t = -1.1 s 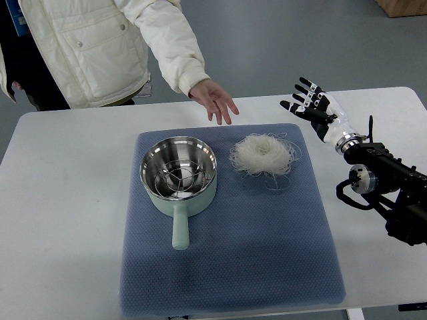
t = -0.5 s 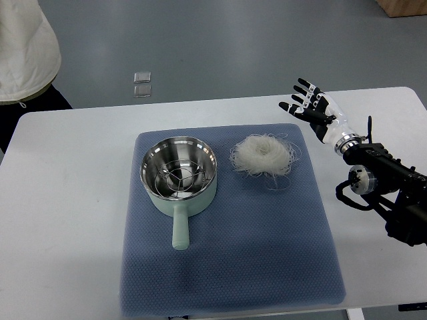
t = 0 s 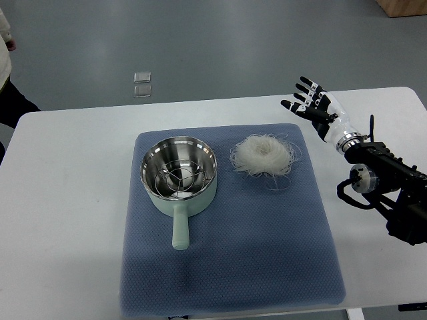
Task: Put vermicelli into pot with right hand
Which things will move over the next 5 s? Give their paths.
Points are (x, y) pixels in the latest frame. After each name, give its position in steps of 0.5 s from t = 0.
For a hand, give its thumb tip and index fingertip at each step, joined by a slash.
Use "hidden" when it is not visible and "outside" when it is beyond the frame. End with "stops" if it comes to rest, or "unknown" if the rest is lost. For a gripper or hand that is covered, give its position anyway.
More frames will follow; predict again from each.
white vermicelli bundle: (263, 155) (263, 155) (263, 155) (263, 155) (263, 155) (263, 155) (263, 155) (247, 142) (221, 119) (194, 96) (166, 146)
white and black robot hand: (282, 102)/(301, 78) (283, 101)/(303, 77) (284, 101)/(304, 77) (283, 105)/(302, 80) (264, 121)/(272, 80) (269, 142)/(260, 105) (274, 163)/(248, 131) (260, 156)/(231, 123) (234, 129)/(212, 94) (208, 103)/(193, 65) (186, 142)/(169, 104)

